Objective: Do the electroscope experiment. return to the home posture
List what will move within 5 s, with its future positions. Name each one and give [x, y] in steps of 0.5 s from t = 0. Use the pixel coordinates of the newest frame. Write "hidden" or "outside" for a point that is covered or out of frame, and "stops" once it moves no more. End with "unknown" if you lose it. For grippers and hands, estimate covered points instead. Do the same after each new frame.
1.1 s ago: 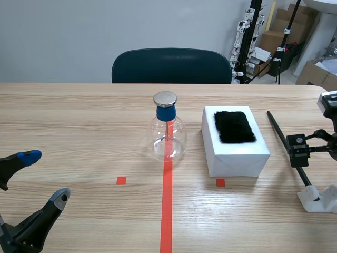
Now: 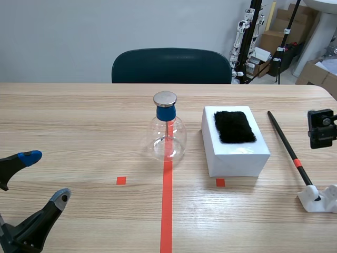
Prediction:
robot's left gripper: [52, 175] [52, 175] [3, 167] outside [1, 186] [13, 193] [23, 198] [25, 201] stops
robot's right gripper: outside [315, 121] [287, 149] [284, 147] [294, 190] [289, 195] [286, 198] [287, 205] stops

